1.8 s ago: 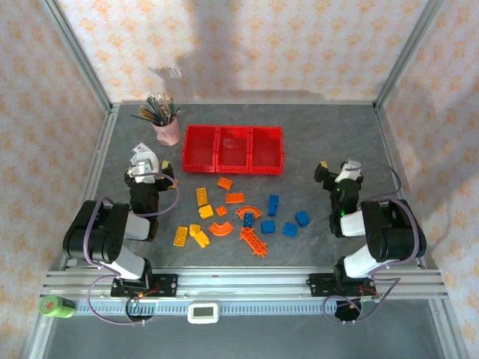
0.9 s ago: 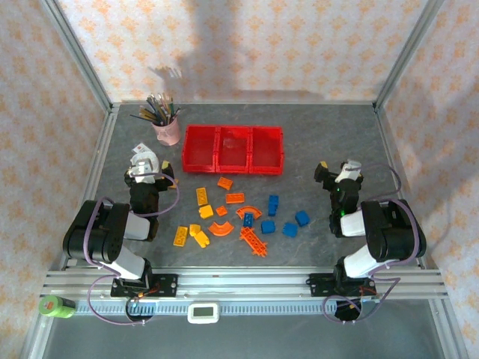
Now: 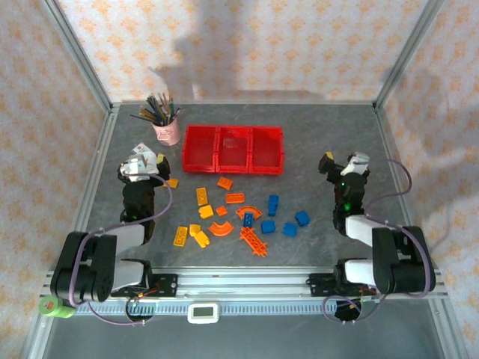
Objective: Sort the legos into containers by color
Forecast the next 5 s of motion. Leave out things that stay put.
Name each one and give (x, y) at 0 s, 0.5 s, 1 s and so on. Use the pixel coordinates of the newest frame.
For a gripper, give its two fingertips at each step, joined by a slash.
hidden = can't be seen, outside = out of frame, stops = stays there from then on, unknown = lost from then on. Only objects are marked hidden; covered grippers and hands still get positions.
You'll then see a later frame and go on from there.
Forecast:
robot's left gripper: (131, 160)/(158, 155) (133, 158)/(156, 149) (150, 165)/(171, 155) (186, 176)/(209, 170) (208, 176)/(232, 177) (215, 180)/(236, 185) (218, 183)/(233, 186) (221, 181)/(231, 183) (211, 161)/(222, 161) (194, 143)/(205, 141) (191, 142)/(208, 137)
robot's right gripper: (331, 154)/(356, 162) (333, 151)/(353, 166) (309, 156)/(330, 168) (278, 172)/(301, 178) (265, 184)/(288, 188) (265, 183)/(288, 188) (265, 183)/(289, 188) (265, 183)/(288, 188) (257, 170)/(279, 175) (252, 165)/(274, 170) (253, 162)/(275, 167)

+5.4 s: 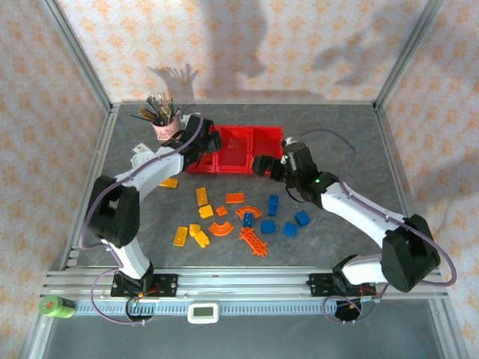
long orange brick: (235, 198) (235, 198) hidden hidden hidden hidden (269, 207) (267, 209) (265, 211) (262, 214) (261, 216)
robot's left gripper: (193, 144)/(214, 138) (213, 179)/(239, 177) (224, 193)/(249, 193) (224, 196)/(246, 197) (228, 197)/(243, 197) (217, 172)/(233, 170) (187, 144)/(201, 140) (190, 148)/(206, 143) (226, 170)/(245, 169) (249, 200)/(266, 197) (253, 207)/(267, 204)
robot's right gripper: (256, 163)/(279, 167) (270, 182)/(293, 187) (273, 189)/(295, 194) (273, 187)/(295, 192) (273, 187)/(295, 192) (262, 178)/(285, 181) (247, 176)/(269, 179) (254, 174)/(278, 178) (268, 181)/(292, 186) (286, 193)/(310, 202) (288, 195)/(311, 204)

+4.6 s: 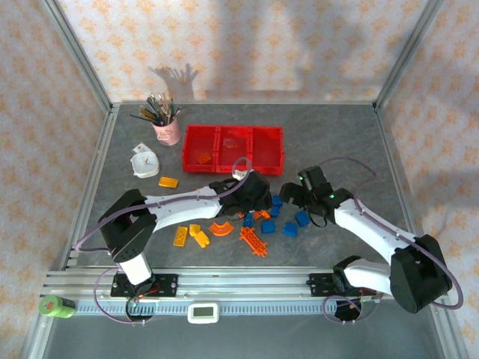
long orange brick: (261, 215) (261, 216) (261, 216) (259, 214) (227, 171) (212, 156) (204, 150) (198, 146) stops
robot's left gripper: (251, 203)/(267, 200) (255, 207)/(268, 204) (260, 204)/(268, 203) (261, 202)/(264, 202) (229, 158)/(231, 157) (193, 138)/(195, 137) (191, 138)/(203, 136) (219, 171)/(238, 170) (232, 194)/(258, 201) (237, 198)/(262, 207) (237, 203)/(260, 212)
robot's right gripper: (286, 194)/(310, 202) (288, 194)/(312, 204) (288, 195)/(312, 204) (287, 195)/(311, 204) (269, 185)/(292, 190) (253, 172)/(276, 177) (257, 169)/(280, 174) (272, 179)/(296, 184) (282, 187)/(306, 194) (284, 188)/(308, 196) (285, 190)/(308, 198)

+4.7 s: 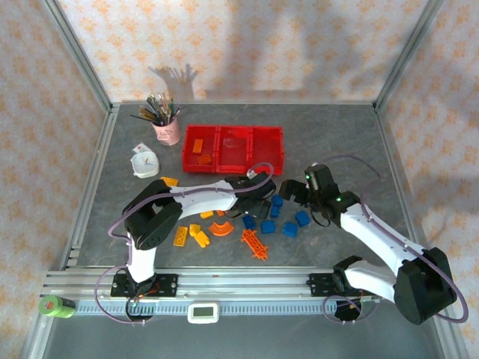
orange curved piece: hidden hidden hidden (256, 186) hidden hidden hidden hidden hidden hidden (207, 144)
robot's left gripper: (237, 199)/(261, 208) (238, 204)/(260, 212) (237, 205)/(256, 211) (223, 183)/(245, 185) (244, 190)/(264, 195) (246, 188)/(260, 192) (248, 191)/(255, 193) (227, 168)/(235, 168) (200, 146)/(209, 145) (196, 151)/(213, 148) (192, 192)/(215, 189)
robot's right gripper: (285, 189)/(308, 197) (285, 190)/(308, 198) (284, 190)/(308, 198) (278, 187)/(302, 193) (286, 187)/(309, 195) (286, 187)/(309, 195) (285, 187)/(308, 195) (266, 185)/(290, 188) (257, 181)/(281, 184) (254, 192)/(278, 191) (241, 234)/(261, 225)

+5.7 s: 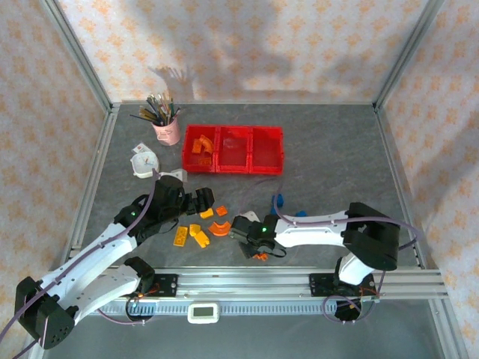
orange ladder piece: (254, 245) (251, 242) (210, 177) (205, 166) (199, 155) (197, 150) (197, 150) (197, 150) hidden hidden (196, 150)
small square orange brick: (222, 211) (222, 211) (222, 211) (222, 211) (222, 211) hidden hidden hidden hidden hidden (208, 155)
robot's left gripper: (186, 200)/(210, 195) (183, 198)/(207, 192) (166, 174)/(190, 163) (155, 168)/(177, 153) (157, 172)/(178, 158) (159, 189)/(179, 176) (160, 193)/(181, 180) (160, 194)/(181, 181) (158, 181)/(180, 168) (156, 173)/(177, 158) (156, 173)/(176, 159)
robot's right gripper: (249, 247)/(262, 240) (247, 241)/(253, 237) (209, 175)/(216, 173) (196, 144)/(205, 142) (196, 154)/(213, 149) (218, 207)/(232, 200) (218, 215)/(229, 209) (219, 210)/(225, 207) (210, 169)/(216, 167) (197, 147)/(208, 144) (205, 168)/(220, 161)

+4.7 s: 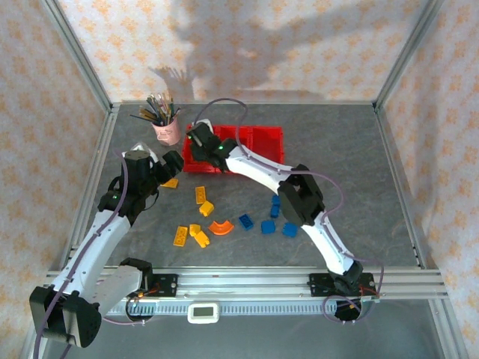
orange curved piece: (221, 228) (221, 228) hidden (219, 228) (216, 217) (211, 197) (201, 159) (197, 156) stops
robot's left gripper: (156, 172)/(177, 157) (156, 178)/(176, 163) (159, 192)/(179, 178) (156, 196)/(177, 181) (155, 196)/(176, 182) (154, 191)/(175, 176) (149, 183)/(170, 166) (148, 180)/(169, 163) (150, 192)/(170, 175) (152, 201)/(172, 186) (157, 189)/(175, 176)
robot's right gripper: (197, 149)/(210, 145) (210, 194)/(225, 184) (216, 235)/(224, 216) (219, 239)/(223, 221) (219, 235)/(220, 228) (213, 206)/(216, 199) (198, 168)/(203, 163) (188, 146)/(202, 138) (210, 157)/(231, 150) (233, 189)/(255, 184) (234, 188)/(256, 183)

